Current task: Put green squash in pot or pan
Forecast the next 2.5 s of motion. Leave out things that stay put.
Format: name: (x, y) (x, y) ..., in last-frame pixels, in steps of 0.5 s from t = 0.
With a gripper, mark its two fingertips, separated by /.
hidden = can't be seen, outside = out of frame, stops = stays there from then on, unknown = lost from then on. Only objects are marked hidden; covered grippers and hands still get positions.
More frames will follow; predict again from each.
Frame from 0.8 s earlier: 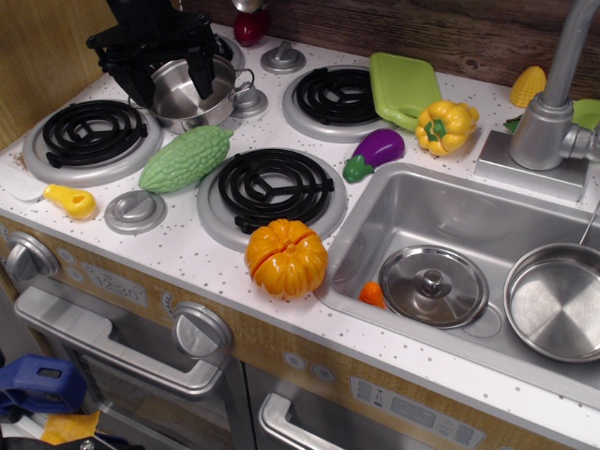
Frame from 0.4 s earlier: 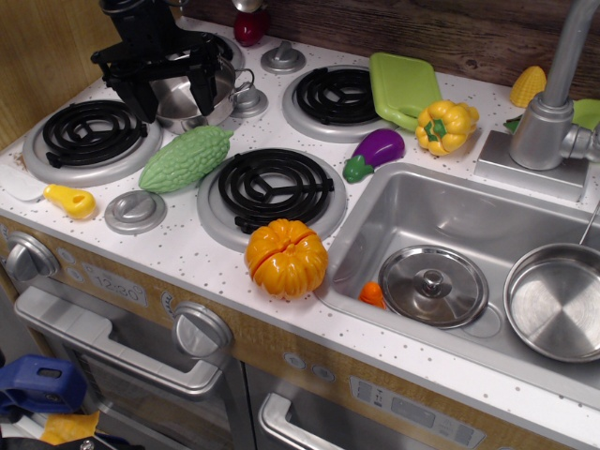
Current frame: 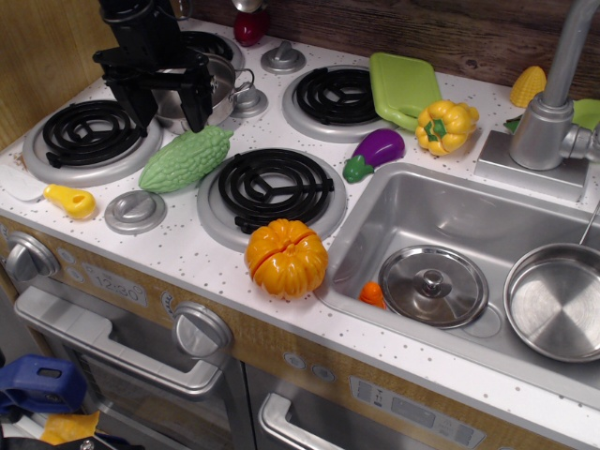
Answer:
green bumpy squash: (186, 159) (186, 159) (190, 154) (179, 135) (148, 53) (153, 48)
black gripper: (143, 127)/(198, 132) (151, 148)/(201, 161) (148, 174)/(195, 192) (140, 164)/(178, 178) (104, 79)/(142, 95) (109, 72)/(147, 89)

